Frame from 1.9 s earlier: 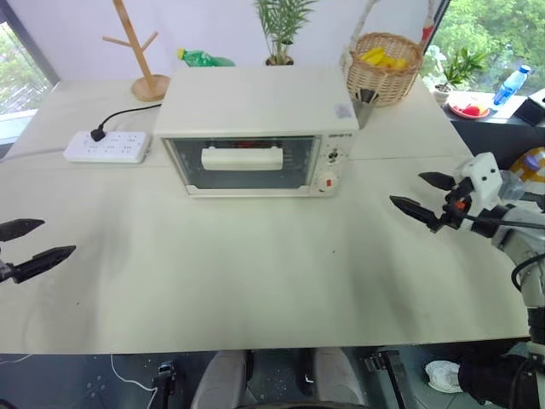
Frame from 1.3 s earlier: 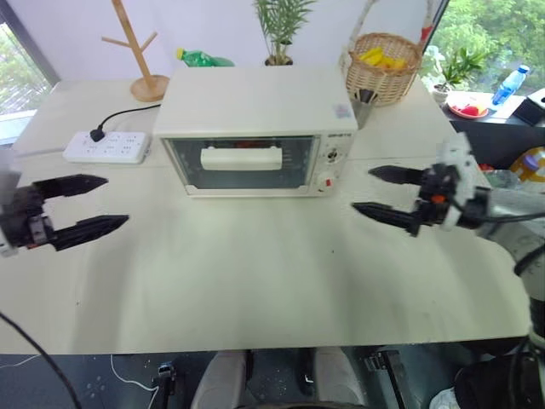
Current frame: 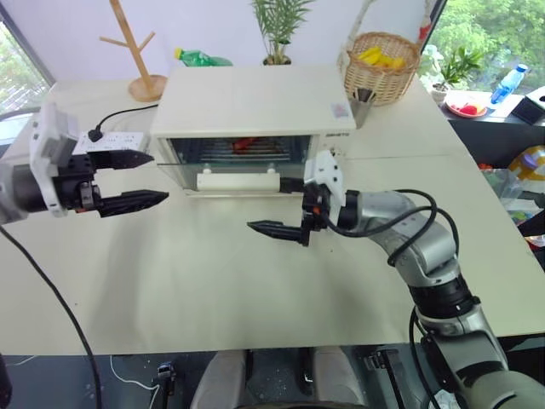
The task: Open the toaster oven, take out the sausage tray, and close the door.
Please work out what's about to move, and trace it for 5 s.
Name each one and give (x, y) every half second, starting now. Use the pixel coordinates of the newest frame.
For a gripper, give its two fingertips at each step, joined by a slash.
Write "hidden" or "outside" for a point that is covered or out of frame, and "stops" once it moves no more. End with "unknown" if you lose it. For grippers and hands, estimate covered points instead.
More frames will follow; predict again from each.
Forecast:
glass toaster oven door with white handle: (241, 179) (245, 191) (248, 199) (247, 212) (250, 222) (250, 229) (249, 229) (247, 228) (246, 228) (244, 228) (240, 228)
ridged metal baking tray: (247, 149) (248, 150) (250, 150) (249, 150) (250, 150) (250, 150) (247, 150) (245, 150) (245, 150) (241, 149) (235, 148)
left gripper: (155, 158)/(169, 194) (179, 161)/(188, 183) (203, 173)/(205, 177) (210, 200)/(212, 203) (214, 219)/(216, 222) (212, 229)/(215, 232) (182, 199)/(202, 227) (154, 174)/(174, 198) (159, 173)/(181, 199) (163, 171)/(185, 197) (167, 163)/(189, 190)
right gripper: (254, 182)/(247, 223) (258, 201)/(252, 243) (261, 211)/(255, 254) (302, 213)/(292, 256) (330, 183)/(313, 224) (325, 185)/(308, 224) (324, 183)/(307, 222) (302, 168)/(285, 206) (271, 145)/(265, 174) (253, 142)/(250, 166) (251, 150)/(250, 158)

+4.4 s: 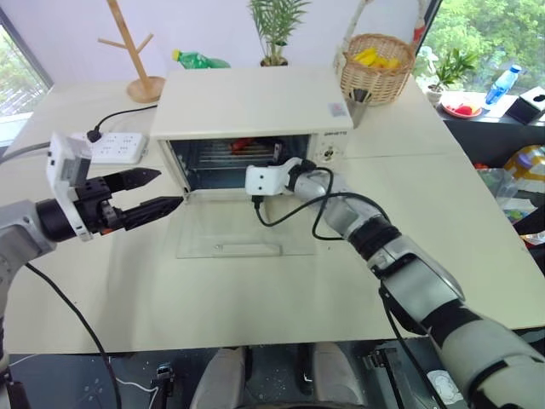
glass toaster oven door with white handle: (244, 228) (241, 228) (238, 228) (238, 228) (237, 226) (237, 222) (238, 221) (238, 221) (234, 221) stops
ridged metal baking tray: (243, 149) (236, 148) (233, 148) (232, 148) (233, 153) (234, 162) (236, 162) (237, 159) (233, 154) (230, 152) (232, 161)
red sausage: (244, 142) (239, 141) (236, 141) (235, 141) (237, 145) (241, 153) (244, 153) (245, 150) (240, 144) (236, 142) (238, 151)
left gripper: (162, 172)/(184, 199) (166, 164)/(188, 191) (169, 160)/(191, 187) (170, 155)/(190, 180) (175, 153)/(192, 178) (180, 150)/(195, 175) stops
right gripper: (254, 141)/(250, 168) (252, 148)/(250, 160) (248, 153)/(248, 157) (246, 154)/(246, 157) (246, 163)/(247, 166) (245, 177)/(246, 181) (247, 177)/(248, 184) (251, 173)/(251, 185) (249, 160)/(249, 171) (247, 162)/(248, 166) (251, 172)/(252, 176)

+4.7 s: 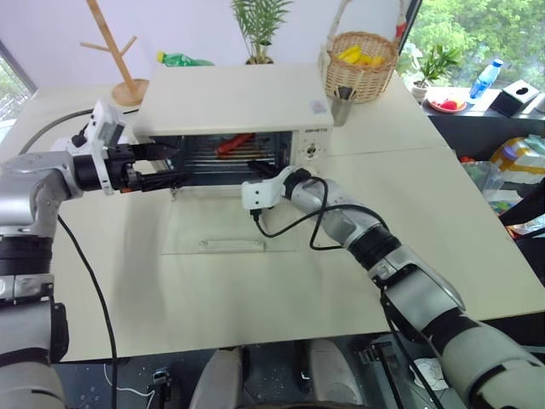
ridged metal baking tray: (229, 152) (234, 168) (239, 184) (244, 197) (250, 209) (244, 220) (241, 218) (242, 215) (224, 224) (155, 244) (82, 267)
red sausage: (235, 142) (239, 157) (244, 171) (246, 183) (253, 193) (245, 200) (247, 199) (266, 204) (276, 219) (212, 222) (141, 229)
left gripper: (180, 150)/(193, 176) (181, 150)/(195, 175) (183, 150)/(196, 174) (168, 165)/(178, 182) (165, 216)/(167, 219) (209, 223)/(206, 228) (220, 219)/(217, 222) (221, 222)/(218, 225) (209, 232)/(208, 236) (148, 259)/(147, 263) (79, 290)/(79, 294)
right gripper: (247, 163)/(248, 166) (254, 179)/(255, 182) (261, 195)/(263, 199) (268, 206)/(270, 210) (278, 215)/(279, 219) (274, 222)/(276, 226) (273, 219)/(275, 224) (274, 216)/(277, 221) (302, 204)/(301, 232) (323, 206)/(319, 229) (301, 228)/(301, 233)

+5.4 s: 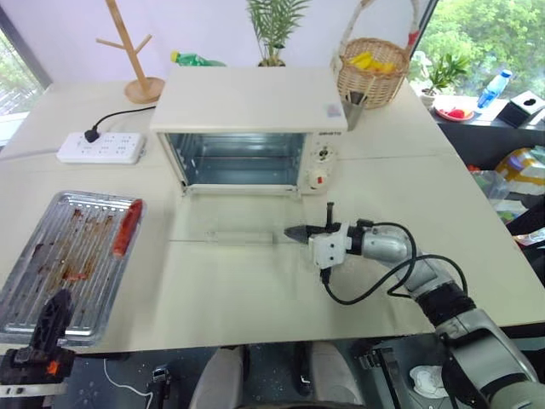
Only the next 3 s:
glass toaster oven door with white handle: (239, 217) (240, 192) (242, 173) (243, 161) (240, 162) stops
ridged metal baking tray: (70, 265) (125, 259) (191, 254) (240, 250) (243, 248) (245, 246) (248, 245)
red sausage: (128, 228) (182, 238) (247, 252) (294, 261) (297, 261) (300, 262) (304, 262)
left gripper: (66, 289)/(66, 293) (115, 276)/(114, 280) (174, 263)/(172, 267) (215, 252)/(212, 256) (199, 249)/(197, 252) (183, 246)/(181, 248) (142, 246)/(162, 253)
right gripper: (284, 230)/(284, 233) (301, 222)/(298, 238) (323, 229)/(315, 261) (343, 237)/(331, 277) (346, 238)/(332, 276) (348, 239)/(333, 276) (350, 239)/(335, 274)

